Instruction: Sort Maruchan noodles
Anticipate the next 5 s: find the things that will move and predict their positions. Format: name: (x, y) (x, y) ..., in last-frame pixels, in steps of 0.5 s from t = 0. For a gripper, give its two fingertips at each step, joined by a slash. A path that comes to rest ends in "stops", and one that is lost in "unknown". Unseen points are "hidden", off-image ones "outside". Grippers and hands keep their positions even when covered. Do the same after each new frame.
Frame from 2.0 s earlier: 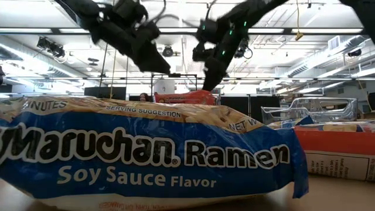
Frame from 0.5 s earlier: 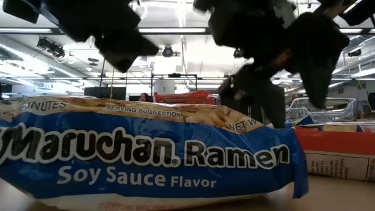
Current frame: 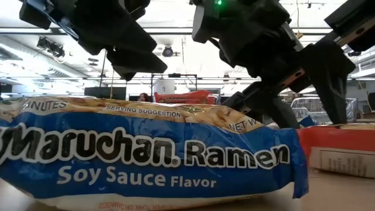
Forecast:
red-orange noodle packet: (339, 149) (317, 133) (227, 68) (187, 59) (184, 95) hidden hidden hidden hidden hidden hidden
robot's left gripper: (165, 69)/(156, 50) (169, 40)/(164, 25) (140, 61)/(139, 55) (141, 69)/(145, 65) (132, 79)/(136, 77) (132, 79)/(136, 77) (132, 79)/(136, 77) (133, 79)/(135, 77) (131, 74)/(132, 72) (0, 43)/outside outside
robot's right gripper: (340, 133)/(303, 148) (305, 129)/(304, 130) (207, 43)/(207, 43) (189, 48)/(189, 48) (184, 92)/(184, 92) (184, 100)/(185, 100) (181, 103)/(182, 103) (181, 99)/(183, 99) (185, 66)/(187, 67) (204, 27)/(203, 30) (211, 5)/(210, 10)

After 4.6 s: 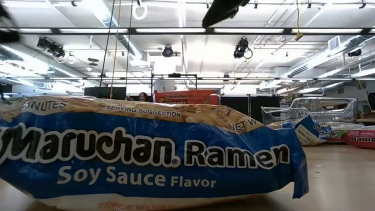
blue soy sauce ramen packet: (146, 152) (146, 152) (146, 152) (146, 152) (146, 152) (162, 153) (226, 155) stops
red Saucy Noods packet: hidden hidden hidden hidden hidden hidden (51, 148) (56, 147) (96, 136) (91, 135) hidden
robot's left gripper: outside outside outside (54, 83)/(18, 60) outside outside (159, 92)/(144, 91) (153, 123)/(143, 126) (116, 123)/(115, 127) (57, 118)/(53, 123) (61, 143)/(55, 145)
robot's right gripper: (205, 22)/(204, 25) outside/(214, 7) outside outside outside outside outside outside outside outside/(184, 5) (150, 55)/(151, 56)

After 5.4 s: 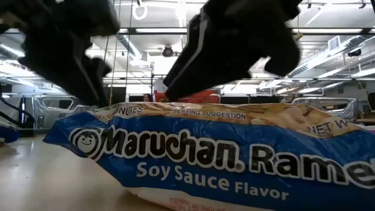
red Saucy Noods packet: hidden hidden hidden hidden (167, 69) (175, 56) (184, 84) hidden (186, 98) (189, 96) (190, 92)
robot's left gripper: (110, 109)/(99, 105) (126, 120)/(128, 122) (124, 131)/(125, 133) (125, 134)/(125, 137) (105, 90)/(102, 92) (100, 73)/(96, 73) (107, 70)/(105, 70) (147, 55)/(149, 57) (153, 59)/(155, 62) (165, 65)/(167, 66) (173, 87)/(175, 89)
robot's right gripper: (170, 97)/(168, 84) (194, 136)/(181, 114) (177, 149)/(165, 124) (163, 122)/(162, 119) (174, 42)/(174, 43) (180, 43)/(180, 43) (193, 74)/(193, 74) (187, 104)/(187, 104) (187, 103)/(187, 103) (189, 86)/(189, 86) (188, 79)/(188, 79)

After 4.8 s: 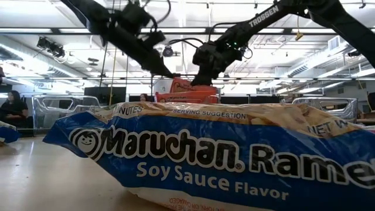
orange Maruchan packet: (186, 101) (186, 101) (186, 101) (186, 101) (186, 101) (186, 101) (187, 101) (188, 101) (188, 101) (192, 100) (196, 100)
robot's left gripper: (171, 76)/(174, 78) (179, 96)/(180, 98) (181, 102)/(182, 101) (181, 101)/(183, 100) (182, 100)/(184, 99) (185, 95)/(187, 94) (186, 95)/(188, 94) (157, 85)/(160, 85) (154, 79)/(156, 76) (159, 101)/(160, 99) (185, 111)/(192, 112)
robot's right gripper: (190, 82)/(190, 82) (185, 78)/(185, 78) (188, 86)/(188, 88) (192, 91)/(191, 93) (190, 93)/(189, 94) (189, 95)/(189, 96) (194, 99)/(194, 100) (199, 103)/(200, 103) (205, 119)/(205, 120) (199, 116)/(198, 119) (204, 119)/(203, 121)

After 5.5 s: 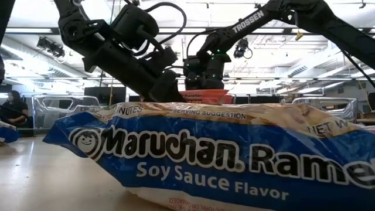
robot's left gripper: (185, 111)/(192, 111) (182, 98)/(188, 96) (171, 82)/(177, 78) (142, 100)/(147, 101) (145, 107)/(150, 109) (152, 110)/(156, 113) (156, 110)/(160, 112) (159, 107)/(163, 109) (139, 107)/(142, 106) (95, 101)/(80, 93) (65, 84)/(37, 70)
robot's right gripper: (205, 119)/(203, 122) (203, 108)/(202, 112) (203, 105)/(202, 109) (198, 99)/(197, 103) (195, 97)/(194, 101) (201, 82)/(200, 86) (239, 106)/(239, 107) (221, 113)/(221, 113) (235, 79)/(235, 81) (275, 31)/(270, 35) (305, 97)/(300, 92)

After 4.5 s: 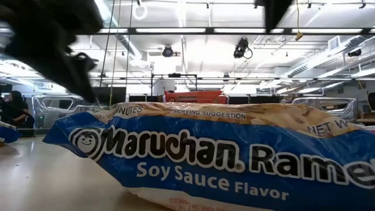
blue and white ramen packet: hidden hidden hidden hidden hidden hidden hidden hidden (107, 77) (114, 69) (111, 88)
robot's left gripper: (95, 101)/(80, 93) (65, 84)/(37, 70) (65, 70)/(37, 53) (71, 66)/(45, 48) (89, 64)/(68, 53) (108, 68)/(96, 66) (130, 117)/(117, 135) (120, 139)/(118, 141) (109, 74)/(108, 74) (114, 57)/(115, 57) (109, 76)/(109, 75)
robot's right gripper: (275, 31)/(270, 35) (305, 97)/(300, 92) (277, 127)/(273, 126) outside (272, 125)/(256, 114) (179, 27)/(180, 20) (207, 51)/(205, 46) (229, 37)/(222, 33) (251, 17)/(241, 23) (245, 25)/(235, 30) (286, 9)/(263, 27)

